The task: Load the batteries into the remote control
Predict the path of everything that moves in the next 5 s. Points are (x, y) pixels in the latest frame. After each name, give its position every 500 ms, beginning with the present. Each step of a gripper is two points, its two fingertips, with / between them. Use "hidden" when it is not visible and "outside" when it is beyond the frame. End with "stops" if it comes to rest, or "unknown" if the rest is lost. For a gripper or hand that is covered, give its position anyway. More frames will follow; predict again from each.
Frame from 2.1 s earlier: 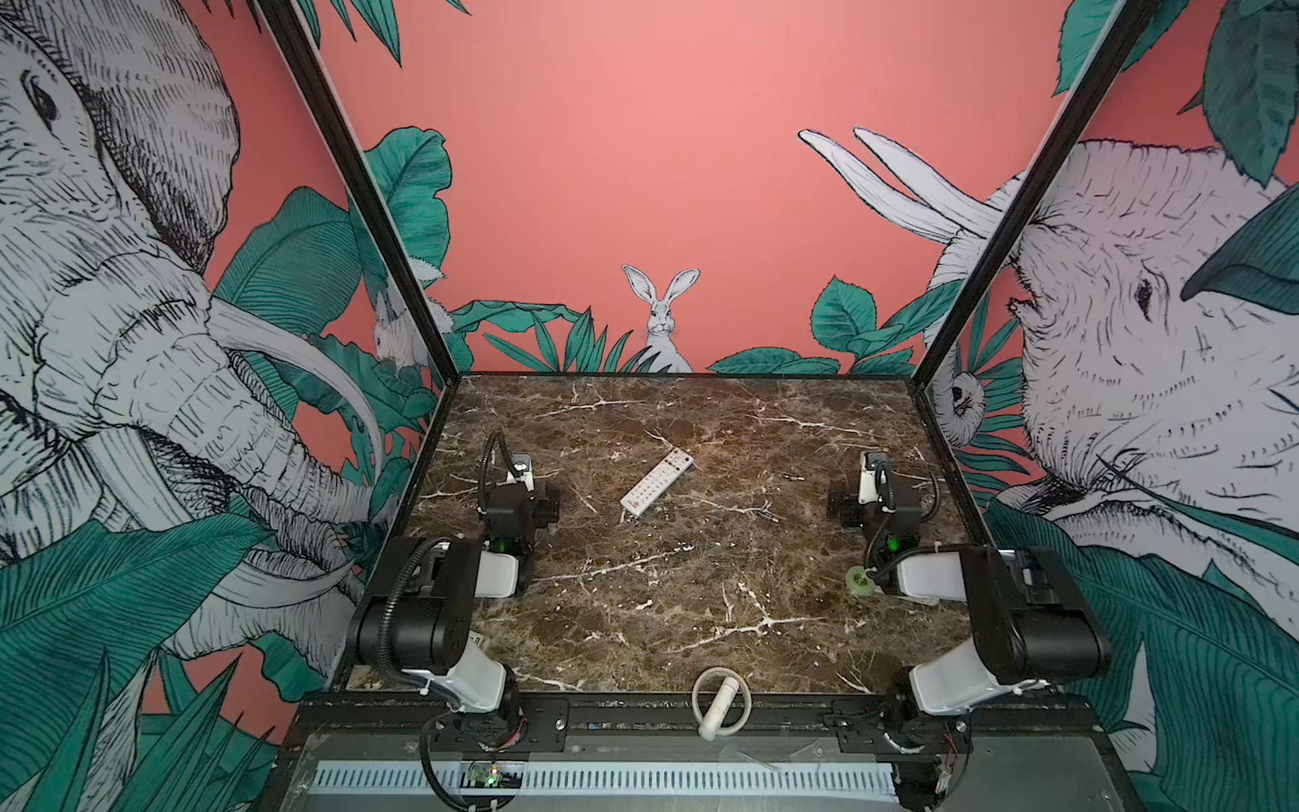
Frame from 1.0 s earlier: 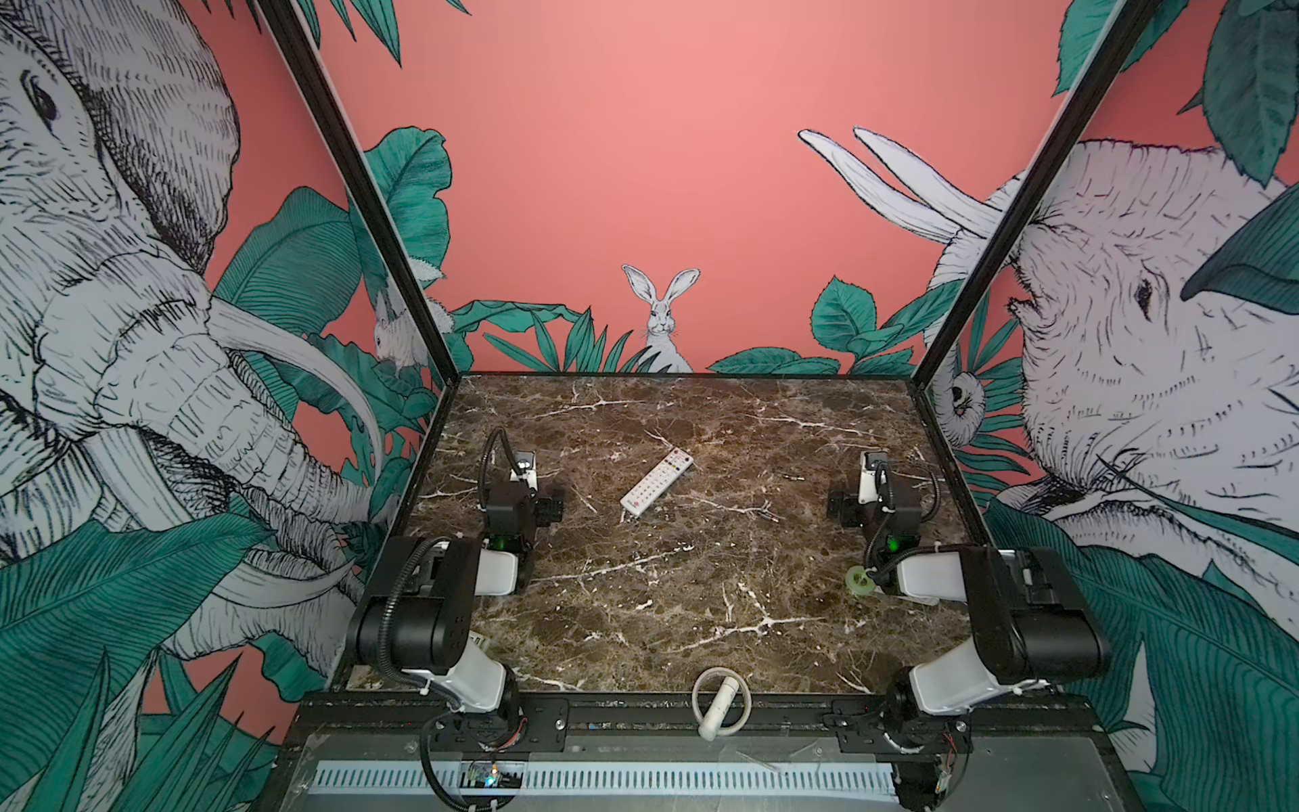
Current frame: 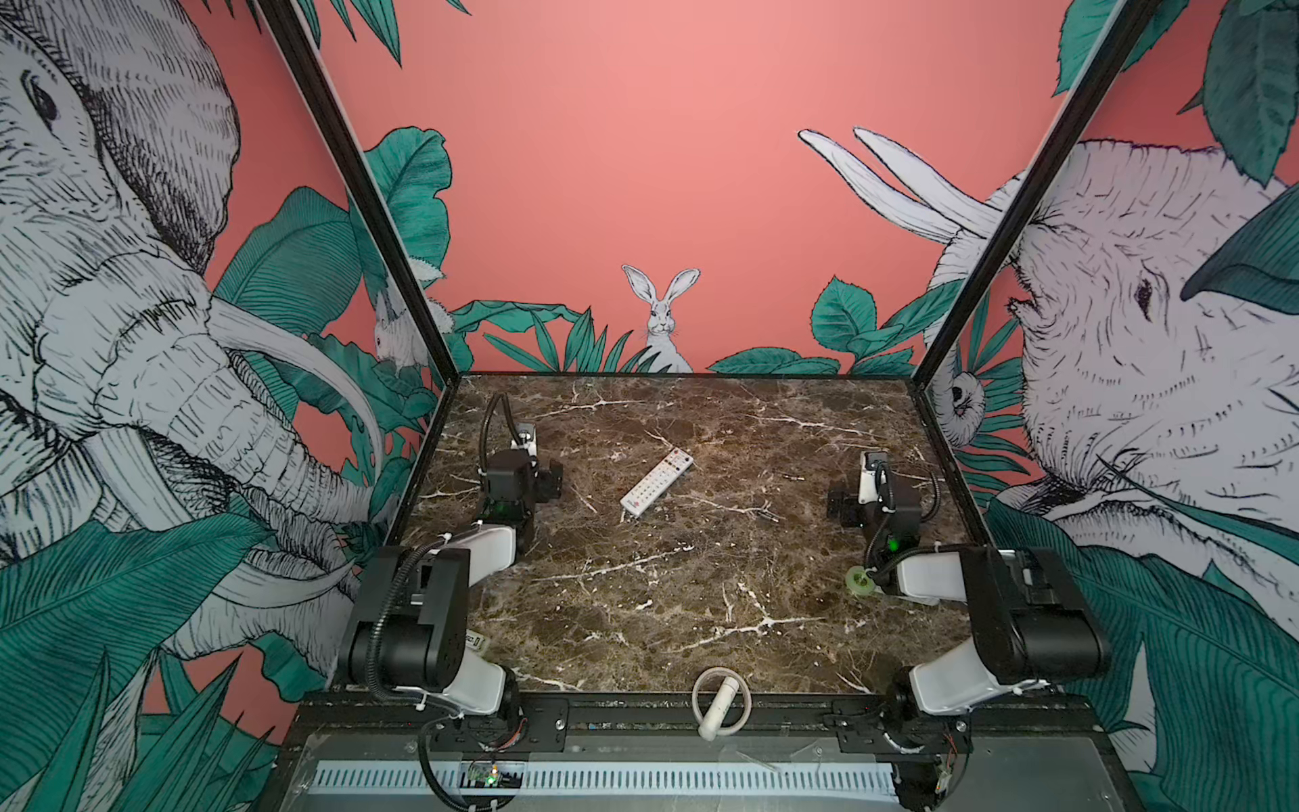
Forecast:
robot's left gripper: (500, 456)/(549, 458) (496, 430)/(548, 431) (550, 465)/(601, 468) (609, 484)/(652, 491) (635, 461)/(673, 476) (651, 453)/(686, 473) (661, 451)/(689, 469) (669, 455)/(686, 466) (667, 453)/(685, 464) (690, 470)/(705, 479) (689, 456)/(692, 468)
robot's right gripper: (832, 482)/(881, 482) (833, 482)/(883, 482) (831, 462)/(883, 459) (775, 501)/(823, 489) (793, 531)/(843, 520) (794, 537)/(843, 525) (792, 546)/(840, 533) (789, 548)/(836, 535) (777, 547)/(821, 533) (735, 544)/(763, 518) (679, 557)/(692, 519)

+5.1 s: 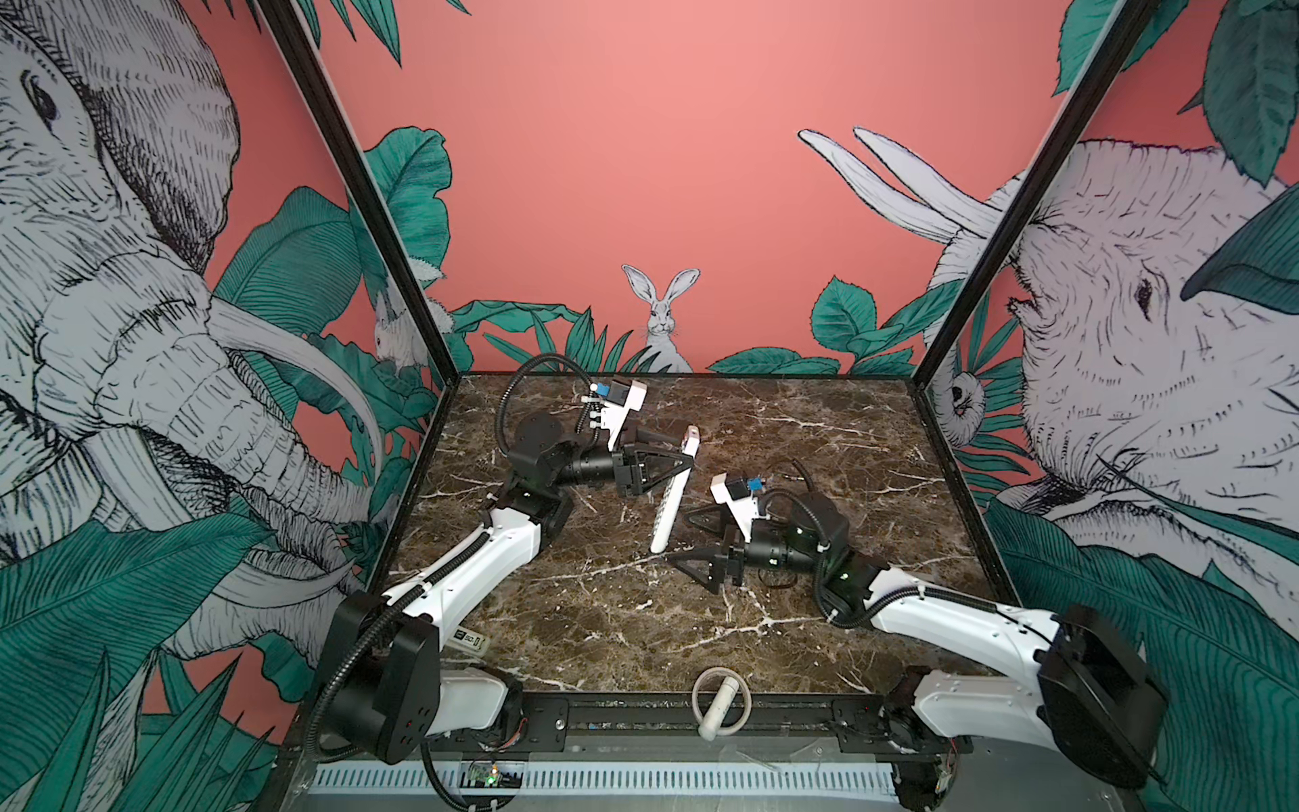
white remote control: (674, 489) (672, 483) (670, 483) (673, 485) (669, 492) (659, 496) (639, 499) (629, 497) (619, 499) (611, 513) (611, 516)
white battery cover: (666, 528) (664, 522) (662, 520) (675, 520) (684, 520) (673, 524) (653, 526) (645, 522) (639, 522) (627, 536) (625, 538)
robot's left gripper: (689, 451)/(691, 464) (687, 444)/(685, 458) (681, 443)/(682, 464) (665, 449)/(680, 462) (668, 463)/(672, 466) (659, 466)/(664, 469) (631, 476)/(637, 478) (622, 471)/(629, 472) (615, 475)/(621, 476) (601, 491)/(608, 490) (608, 494)/(615, 494)
robot's right gripper: (669, 559)/(681, 520) (650, 535)/(658, 506) (650, 527)/(656, 510) (659, 524)/(675, 510) (671, 535)/(691, 518) (662, 543)/(690, 519) (665, 503)/(703, 503) (639, 503)/(671, 512) (634, 504)/(662, 519) (618, 519)/(656, 530) (623, 523)/(669, 521)

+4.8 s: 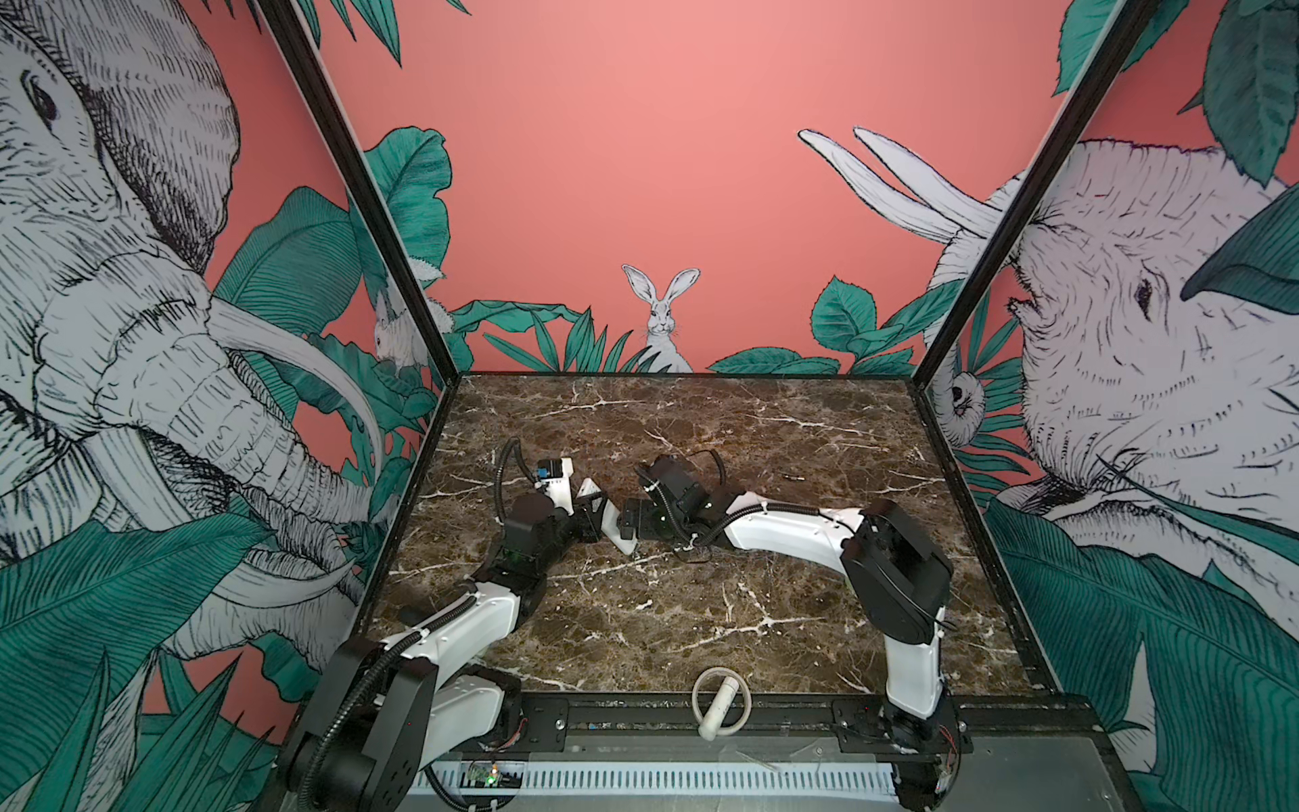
robot's left gripper: (602, 494)/(608, 494) (614, 494)/(621, 495) (618, 497)/(625, 498) (620, 498)/(627, 499) (625, 502)/(633, 503) (624, 501)/(632, 503) (622, 500)/(629, 501) (619, 500)/(626, 501) (615, 497)/(622, 498) (612, 495)/(620, 495) (605, 489)/(612, 489)
robot's right gripper: (617, 523)/(661, 527) (628, 524)/(675, 518) (632, 527)/(679, 520) (634, 528)/(682, 518) (639, 526)/(686, 510) (636, 534)/(683, 518) (645, 543)/(689, 542) (636, 520)/(675, 528) (628, 520)/(664, 528) (627, 526)/(664, 535) (618, 519)/(658, 526)

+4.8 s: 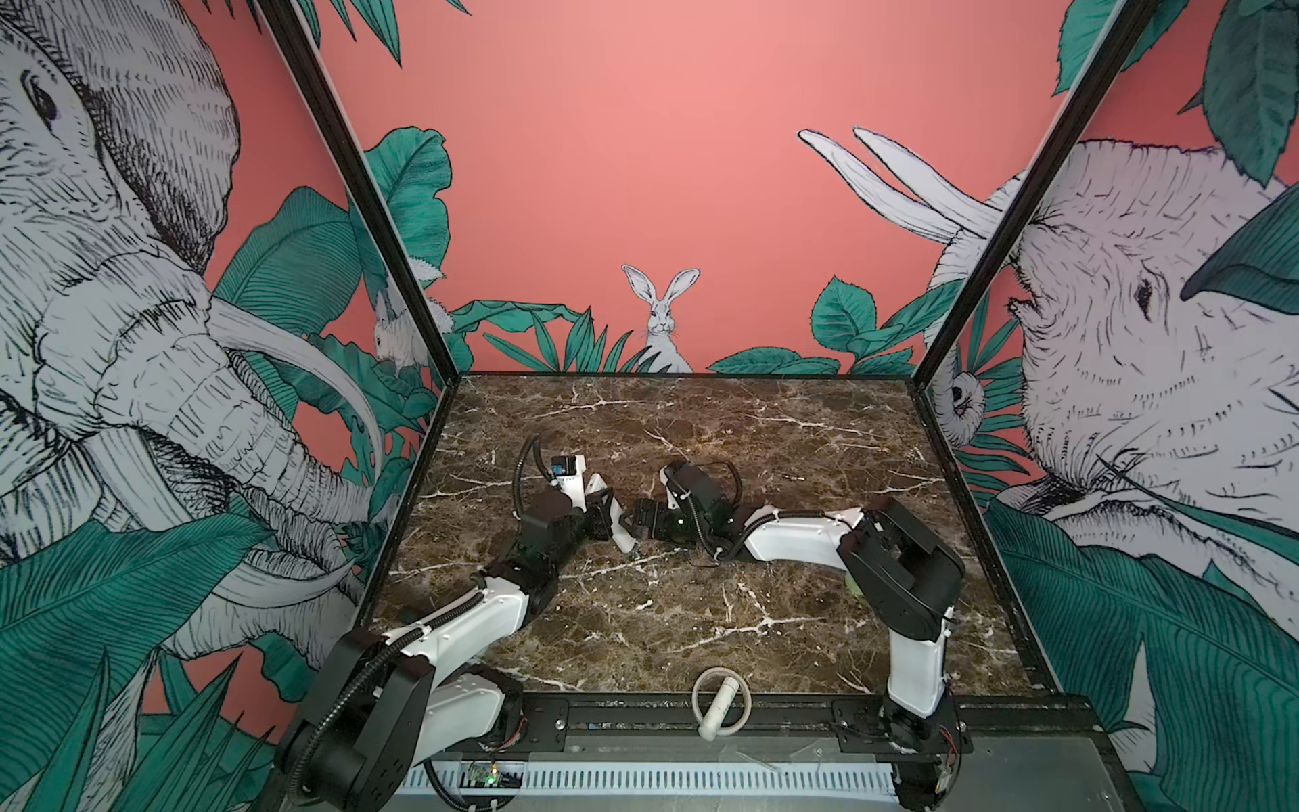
robot's right gripper: (620, 521)/(658, 530) (619, 521)/(666, 516) (637, 532)/(683, 516) (649, 541)/(695, 535) (644, 532)/(682, 542) (634, 524)/(666, 537) (631, 529)/(665, 543) (622, 527)/(655, 542) (622, 524)/(669, 524) (631, 526)/(679, 514) (637, 528)/(684, 515)

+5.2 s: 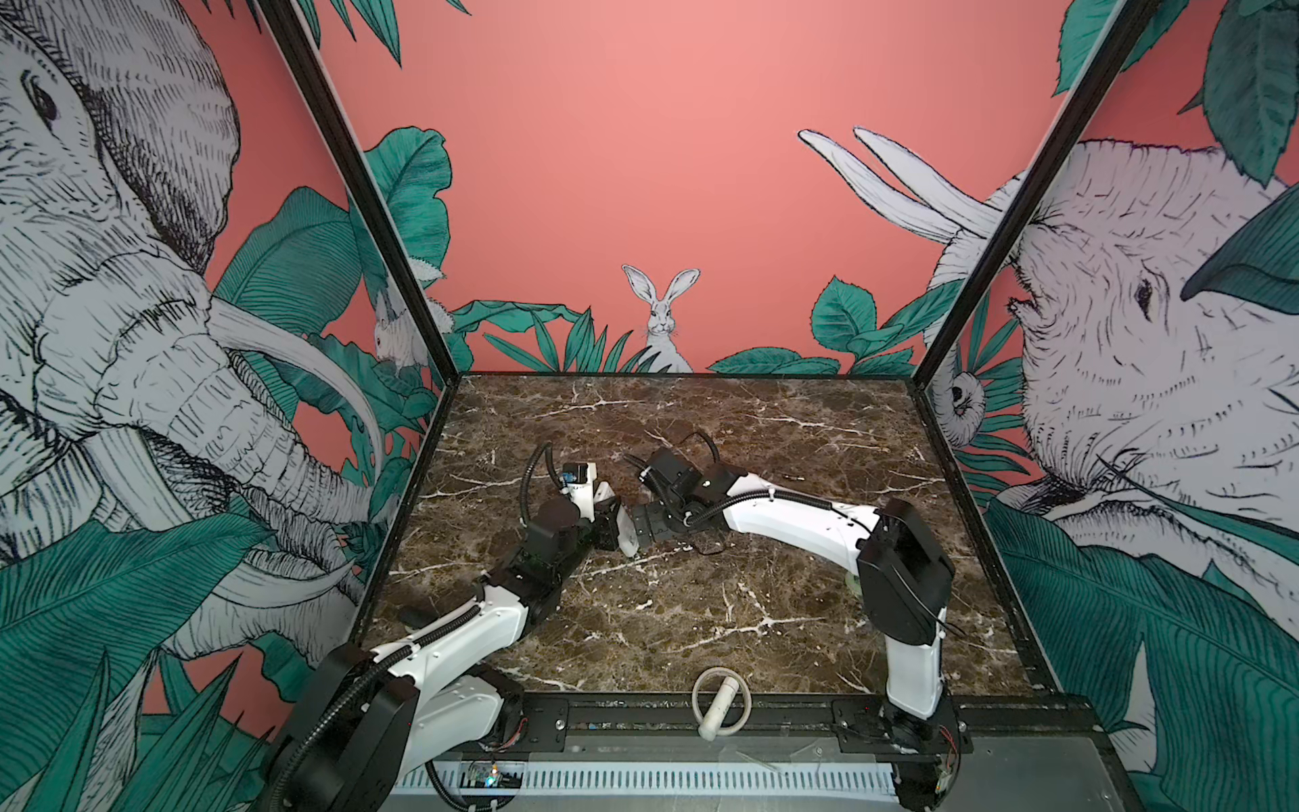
white remote control: (619, 518) (619, 518) (619, 518) (621, 518) (626, 522) (640, 528) (654, 533) stops
white battery cover: (629, 540) (629, 540) (631, 541) (657, 553) (678, 558) stops
robot's left gripper: (612, 499)/(620, 499) (613, 498)/(621, 498) (613, 498)/(621, 498) (614, 497)/(621, 497) (621, 499)/(628, 500) (644, 498)/(651, 501) (658, 504)/(664, 507) stops
robot's right gripper: (642, 529)/(690, 516) (645, 528)/(693, 515) (641, 527)/(689, 514) (645, 525)/(692, 510) (672, 533)/(719, 519) (739, 540)/(784, 527) (767, 528)/(789, 517) (774, 522)/(790, 513) (768, 524)/(782, 516) (765, 526)/(774, 520) (755, 529)/(759, 526)

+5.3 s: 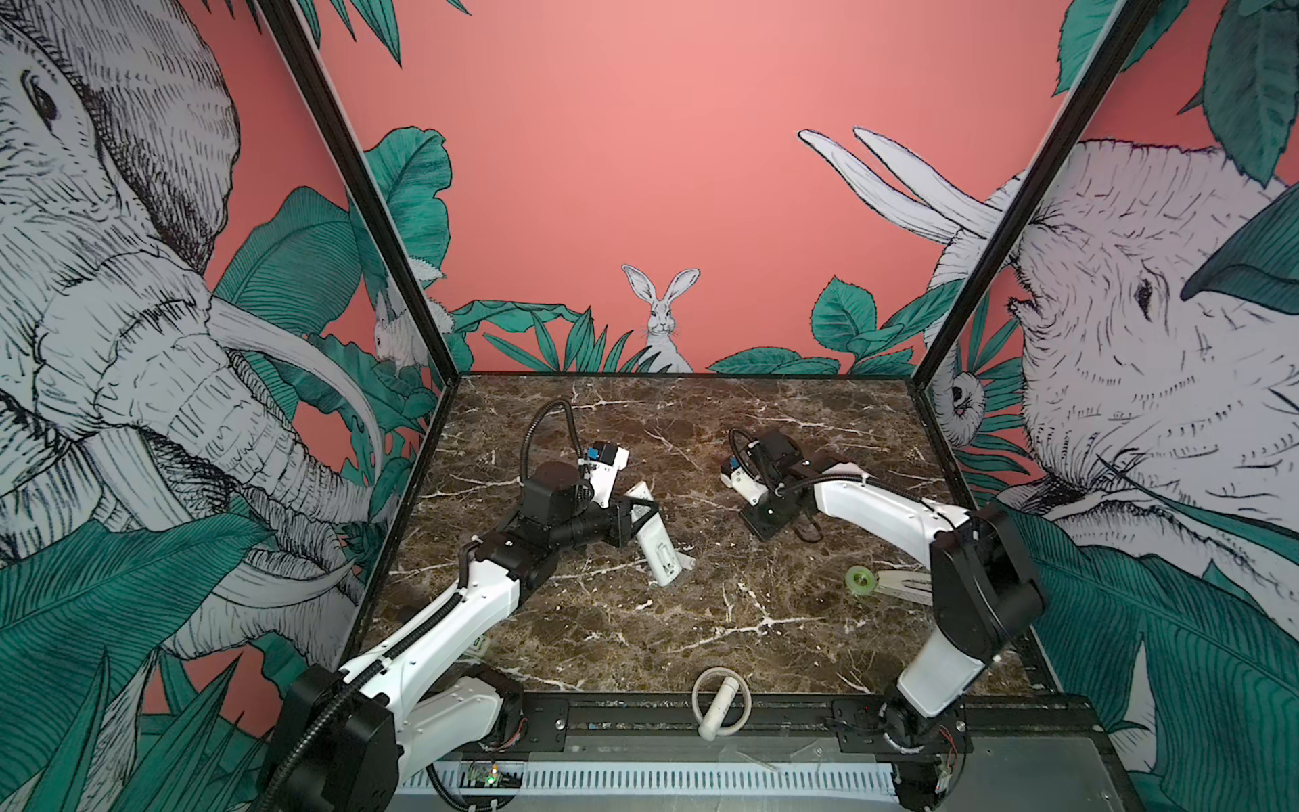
small dark battery: (749, 522) (723, 537) (703, 544) (686, 546) (679, 544) (672, 542) (670, 542) (667, 542) stops
robot's right gripper: (749, 527)/(753, 524) (713, 531)/(717, 527) (691, 548)/(695, 544) (682, 549)/(687, 545) (681, 552)/(685, 547) (678, 552)/(683, 546) (679, 558)/(684, 553) (677, 558)/(682, 551) (676, 551)/(681, 546) (674, 547)/(678, 542) (667, 544)/(671, 540)

